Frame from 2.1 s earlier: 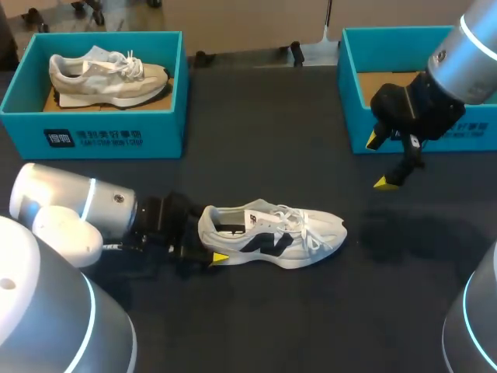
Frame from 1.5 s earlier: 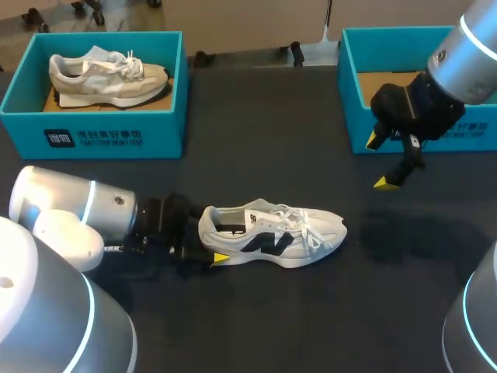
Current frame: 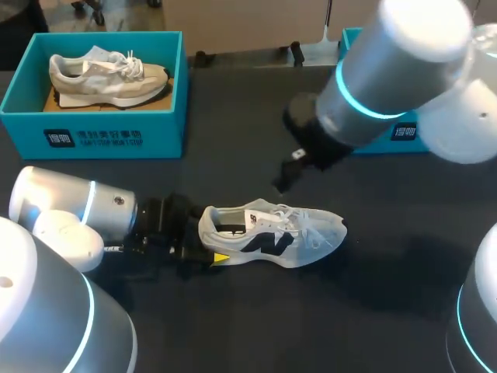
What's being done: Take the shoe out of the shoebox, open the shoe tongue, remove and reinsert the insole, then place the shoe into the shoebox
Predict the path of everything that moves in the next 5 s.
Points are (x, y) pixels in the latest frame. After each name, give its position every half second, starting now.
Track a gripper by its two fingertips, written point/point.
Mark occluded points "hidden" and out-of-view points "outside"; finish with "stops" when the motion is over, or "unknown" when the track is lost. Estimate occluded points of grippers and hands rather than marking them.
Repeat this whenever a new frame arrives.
robot's right gripper: (282, 191)/(316, 169) (235, 190)/(279, 185) (225, 192)/(270, 185) (238, 207)/(282, 202) (235, 221)/(278, 214) (235, 230)/(275, 220) (251, 231)/(289, 219) (264, 223)/(301, 209) (281, 207)/(293, 203) (308, 204)/(309, 204) (332, 213)/(333, 213)

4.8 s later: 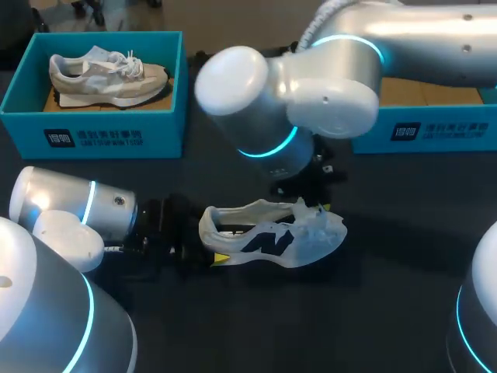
robot's right gripper: (324, 208)/(326, 208) (336, 220)/(343, 220) (333, 228)/(351, 228) (324, 216)/(366, 214) (322, 196)/(366, 186) (284, 173)/(327, 153) (244, 186)/(277, 151) (248, 205)/(255, 182) (247, 193)/(247, 193) (241, 203)/(241, 203) (251, 217)/(251, 217)

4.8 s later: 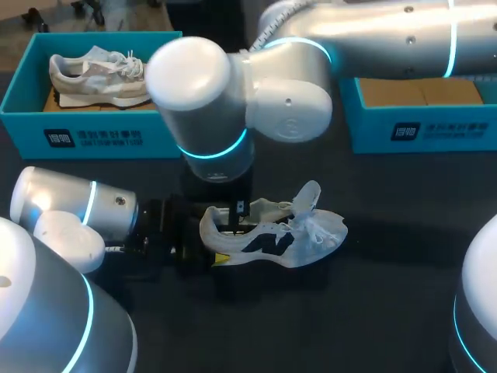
black insole: (273, 237) (273, 237) (273, 237) (273, 236) (273, 236) (274, 235) (273, 218) (265, 209) (256, 207) (245, 207) (240, 207)
robot's right gripper: (247, 214)/(247, 214) (258, 228)/(258, 228) (262, 225)/(262, 225) (258, 233)/(258, 218) (256, 239)/(256, 227) (261, 236)/(261, 235) (276, 205)/(276, 205) (265, 187)/(265, 187) (254, 190)/(254, 190) (240, 189)/(240, 188) (229, 195)/(237, 173)

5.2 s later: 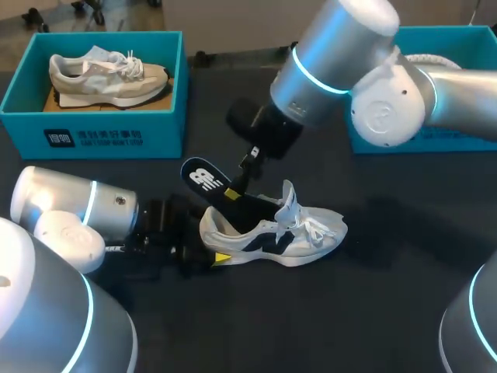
black insole: (240, 207) (240, 207) (240, 207) (240, 207) (239, 207) (239, 208) (237, 205) (225, 187) (202, 154) (194, 139) (208, 114)
robot's right gripper: (230, 197)/(243, 171) (229, 196)/(244, 173) (225, 200)/(236, 185) (216, 203)/(220, 196) (218, 194)/(220, 190) (212, 198)/(213, 195) (214, 200)/(216, 197) (200, 172)/(201, 172) (176, 125)/(177, 124) (175, 126)/(176, 126) (179, 90)/(179, 90)

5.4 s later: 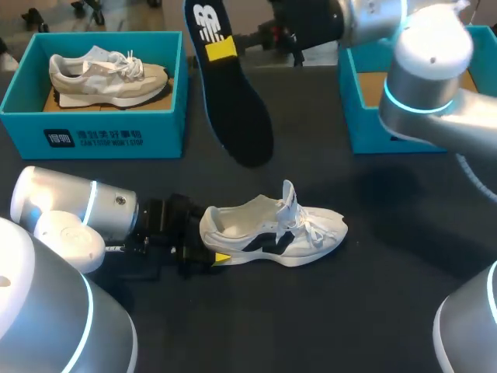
black insole: (231, 85) (241, 73) (278, 82) (304, 87) (313, 97) (316, 120) (310, 129) stops
robot's left gripper: (228, 226)/(229, 257) (228, 226)/(229, 257) (228, 226)/(229, 257) (228, 226)/(229, 257) (228, 226)/(229, 257) (228, 226)/(229, 257) (228, 226)/(229, 257) (228, 226)/(229, 257) (227, 225)/(227, 260) (217, 219)/(218, 253) (211, 213)/(212, 246)
robot's right gripper: (207, 55)/(207, 55) (219, 41)/(219, 41) (277, 26)/(276, 27) (285, 48)/(286, 48) (303, 43)/(303, 44) (299, 77)/(299, 78) (288, 85)/(288, 85) stops

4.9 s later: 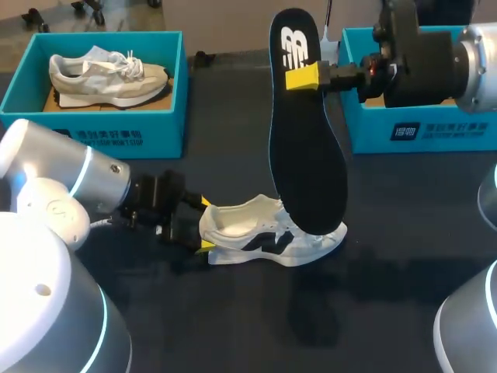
robot's left gripper: (211, 213)/(212, 246) (208, 211)/(210, 244) (210, 198)/(211, 231) (210, 191)/(211, 222) (210, 187)/(210, 218) (216, 177)/(217, 206) (222, 186)/(222, 218) (225, 188)/(224, 219) (234, 196)/(233, 228) (239, 183)/(238, 216) (252, 178)/(248, 209)

